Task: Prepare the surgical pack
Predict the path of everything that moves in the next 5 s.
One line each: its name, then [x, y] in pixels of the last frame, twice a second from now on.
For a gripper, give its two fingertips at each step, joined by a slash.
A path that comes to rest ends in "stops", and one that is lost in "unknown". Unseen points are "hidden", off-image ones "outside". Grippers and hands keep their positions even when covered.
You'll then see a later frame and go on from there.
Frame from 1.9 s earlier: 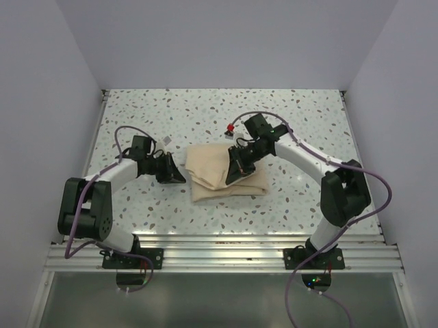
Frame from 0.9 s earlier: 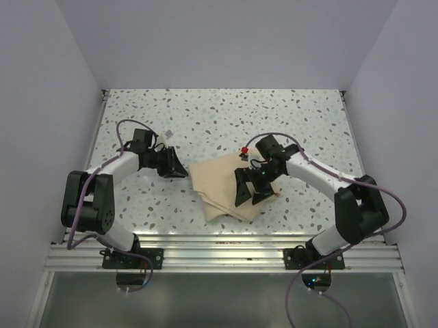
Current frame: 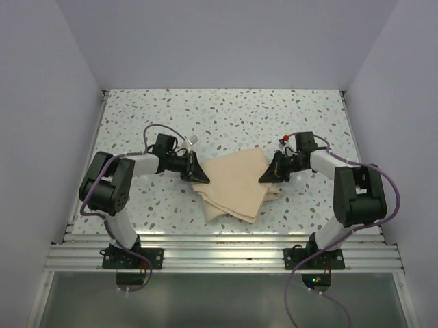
beige folded cloth: [234, 186] [234, 186] [234, 186] [225, 181] [219, 179] [217, 177] [217, 177] stops
robot's left gripper: [209, 181]/[209, 181] [204, 186]/[205, 186] [201, 172]/[203, 172] [199, 165]/[205, 166] [223, 165]/[233, 171] [228, 184]/[239, 193] [231, 190]/[241, 198] [230, 190]/[234, 193] [232, 191]/[232, 192] [232, 190]/[232, 190] [231, 187]/[232, 187]
robot's right gripper: [259, 180]/[259, 180] [270, 188]/[270, 188] [275, 209]/[275, 209] [261, 192]/[261, 192] [251, 165]/[267, 177] [265, 172]/[283, 182] [264, 176]/[282, 186] [261, 177]/[276, 186] [253, 179]/[254, 180] [241, 180]/[241, 180] [239, 181]/[239, 181]

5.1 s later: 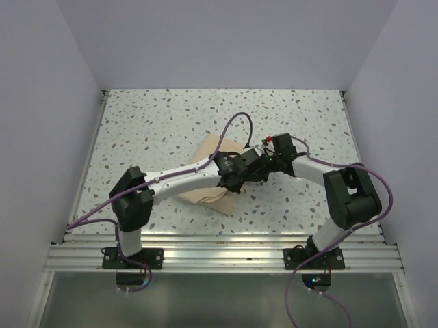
robot's left gripper: [231, 185]/[232, 185] [231, 184]/[231, 184] [231, 183]/[231, 183] [232, 182]/[232, 182] [231, 181]/[231, 181] [234, 181]/[243, 186] [232, 161]/[234, 162] [239, 174]/[240, 174] [237, 166]/[238, 166] [238, 169]/[239, 169] [235, 158]/[237, 159]
robot's right gripper: [238, 178]/[238, 178] [229, 176]/[229, 176] [236, 179]/[236, 179] [235, 180]/[235, 180] [225, 176]/[225, 176] [224, 176]/[224, 176] [228, 178]/[228, 178] [236, 179]/[236, 179] [237, 186]/[237, 186] [232, 187]/[232, 187] [233, 185]/[233, 185]

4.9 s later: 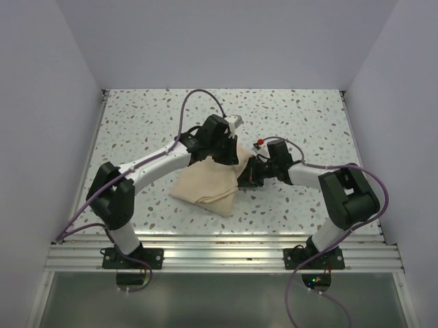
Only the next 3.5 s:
robot's left gripper: [236, 162]/[238, 162] [228, 162]/[229, 162] [236, 174]/[237, 174] [238, 175]/[239, 175] [238, 184]/[238, 185] [237, 189]/[238, 189] [230, 176]/[234, 177] [186, 169]/[207, 169]
robot's right gripper: [233, 185]/[233, 185] [233, 183]/[233, 183] [231, 184]/[231, 184] [243, 185]/[243, 185] [245, 168]/[245, 168] [236, 173]/[236, 173] [239, 155]/[240, 155] [251, 174]/[269, 179]

